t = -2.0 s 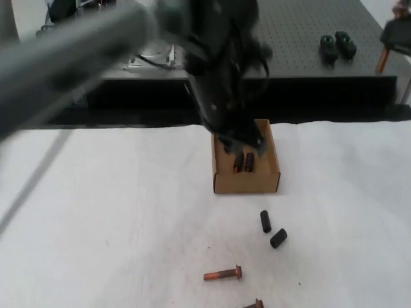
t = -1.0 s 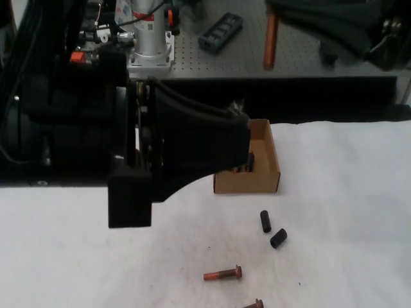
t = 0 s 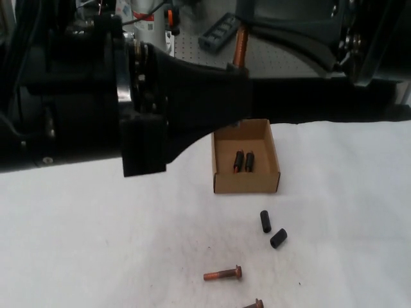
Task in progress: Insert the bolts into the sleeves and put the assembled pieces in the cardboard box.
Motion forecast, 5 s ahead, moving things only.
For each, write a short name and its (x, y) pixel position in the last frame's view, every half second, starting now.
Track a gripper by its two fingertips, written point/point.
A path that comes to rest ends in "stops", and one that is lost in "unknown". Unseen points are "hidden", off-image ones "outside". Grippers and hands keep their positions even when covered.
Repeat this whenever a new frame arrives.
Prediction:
copper-colored bolt: (243, 24) (231, 18) hidden (205, 29) (230, 94) (234, 139) (224, 159) hidden hidden hidden hidden
black sleeve: (236, 90) (223, 63) hidden hidden (236, 101) (235, 134) (225, 157) hidden hidden hidden hidden
left gripper: (250, 96)/(243, 96) (237, 71)/(229, 71) outside (211, 21)/(201, 19) (235, 91)/(226, 90) (239, 137)/(231, 135) (238, 154)/(223, 151) (236, 191)/(215, 181) (234, 243)/(208, 222) (243, 278)/(215, 252) (242, 296)/(218, 273)
right gripper: (236, 4)/(243, 10) (232, 10)/(241, 28) outside (344, 76)/(361, 95) outside outside outside outside outside outside outside

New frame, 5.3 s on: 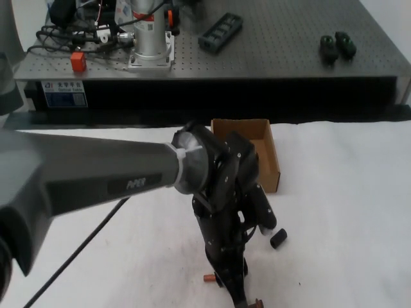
copper-colored bolt: (223, 276) (199, 235) (175, 194) (150, 153) (49, 125) (42, 148) (45, 174) (46, 184) (63, 194) (151, 184) (210, 170)
black sleeve: (265, 221) (265, 221) (265, 221) (265, 221) (265, 221) (265, 221) (265, 221) (263, 222) (265, 147) (293, 171) (298, 223)
left gripper: (242, 307)/(220, 285) (215, 255)/(198, 238) (188, 202)/(176, 191) (161, 149)/(154, 144) (63, 110)/(57, 107) (56, 129)/(50, 126) (59, 155)/(54, 152) (60, 165)/(55, 162) (77, 176)/(71, 173) (162, 169)/(156, 166) (220, 155)/(214, 152)
right gripper: outside outside outside (329, 176)/(344, 185) (258, 220)/(280, 220) (257, 225)/(275, 224) (263, 224)/(280, 225) (257, 230)/(270, 229) (259, 153)/(268, 152) (286, 180)/(292, 176) (291, 233)/(296, 228)

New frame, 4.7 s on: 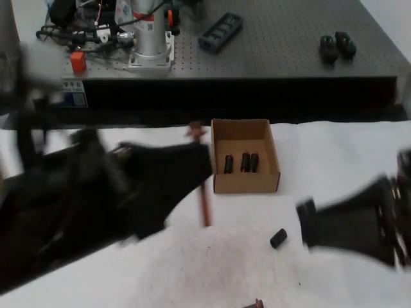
copper-colored bolt: (201, 173) (217, 168) (232, 163) (246, 162) (251, 178) (257, 194) (266, 139) (275, 58) hidden (266, 165) (266, 165)
black sleeve: (309, 221) (291, 225) (273, 228) (258, 228) (257, 210) (256, 193) (264, 127) (276, 49) hidden (266, 165) (266, 165)
left gripper: (211, 159)/(205, 156) (226, 153)/(220, 150) (242, 147)/(236, 144) (255, 141)/(249, 141) (261, 140)/(251, 147) (267, 138)/(253, 152) (269, 137)/(254, 155) (269, 137)/(254, 155) (267, 147)/(251, 165) (260, 192)/(236, 210) (261, 240)/(236, 249)
right gripper: (302, 231)/(307, 226) (284, 235)/(288, 229) (267, 239)/(269, 232) (252, 239)/(254, 231) (251, 219)/(254, 213) (249, 199)/(253, 194) (257, 131)/(263, 127) (265, 68)/(274, 65) (251, 138)/(264, 139) (250, 154)/(278, 158) (306, 132)/(327, 133)

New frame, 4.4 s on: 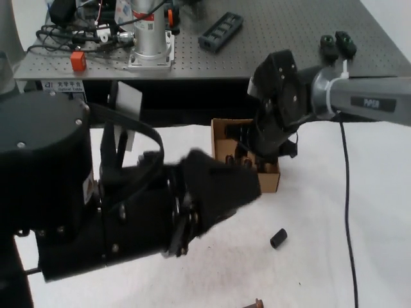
copper-colored bolt: (250, 307) hidden hidden hidden hidden hidden (123, 158) (45, 152) (47, 158) stops
black sleeve: (278, 238) hidden hidden hidden hidden hidden (278, 238) (278, 238) (278, 238) (280, 241) (288, 254)
bolt with black sleeve: (245, 164) hidden hidden hidden (231, 160) stops
bolt with black sleeve: (254, 164) hidden hidden hidden hidden hidden (243, 166) stops
left gripper: (259, 182)/(236, 202) (260, 230)/(236, 241) (261, 278)/(236, 281) (261, 307)/(237, 305) (240, 281)/(221, 280) (189, 216)/(176, 213) (139, 151)/(131, 145) (64, 142)/(57, 137) (65, 147)/(59, 142) stops
right gripper: (239, 158)/(268, 164) (295, 136)/(317, 138) (352, 114)/(365, 112) (386, 109)/(394, 104) (376, 133)/(387, 132) (349, 168)/(368, 173) (322, 203)/(350, 214) (283, 216)/(307, 230) (267, 225)/(288, 238) (272, 244)/(293, 255) (282, 260)/(298, 262)

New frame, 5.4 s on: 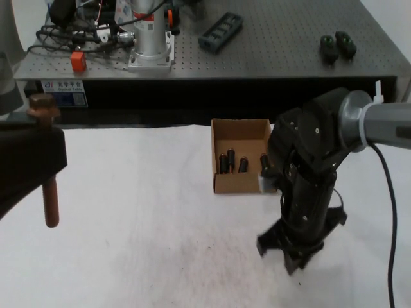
copper-colored bolt: (48, 159) (48, 159) (48, 159) (48, 159) (48, 159) (79, 160) (241, 135) (287, 128) (286, 119) (286, 118) (290, 111)
black sleeve: (295, 264) (296, 268) (297, 271) (297, 271) (293, 268) (305, 190) (326, 275) (296, 239) (288, 217) (288, 194) (290, 158)
left gripper: (66, 148)/(60, 143) (66, 148)/(60, 143) (66, 148)/(60, 143) (66, 148)/(60, 143) (66, 148)/(60, 143) (94, 148)/(88, 143) (256, 120)/(249, 115) (302, 113)/(295, 109) (301, 105)/(294, 101) (300, 103)/(293, 100) (289, 105)/(280, 103)
right gripper: (290, 273)/(302, 268) (288, 273)/(304, 264) (288, 278)/(306, 266) (290, 282)/(304, 275) (290, 278)/(300, 273) (300, 196)/(310, 195) (319, 283)/(324, 277) (290, 247)/(290, 240) (282, 226)/(281, 219) (280, 202)/(280, 196) (281, 164)/(285, 159)

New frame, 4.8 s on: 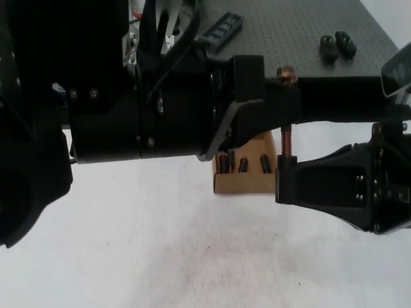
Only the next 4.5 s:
copper-colored bolt: (286, 119) (294, 97) (302, 76) hidden (254, 160) stops
black sleeve: (287, 178) (296, 127) (304, 76) (270, 103) (256, 149) (254, 158) stops
left gripper: (301, 104)/(293, 101) (271, 106)/(259, 106) (242, 109)/(224, 111) (134, 155)/(120, 155) (87, 184)/(77, 182) (74, 187)/(63, 182) (39, 230)/(33, 225) (60, 304)/(55, 298) (79, 304)/(73, 298) outside
right gripper: (278, 186)/(280, 180) (286, 132)/(292, 127) (294, 78)/(304, 74) (265, 108)/(274, 107) (250, 154)/(265, 156) (249, 129)/(266, 132) (303, 177)/(308, 171) (325, 252)/(335, 245) (318, 266)/(326, 259) (318, 275)/(326, 268)

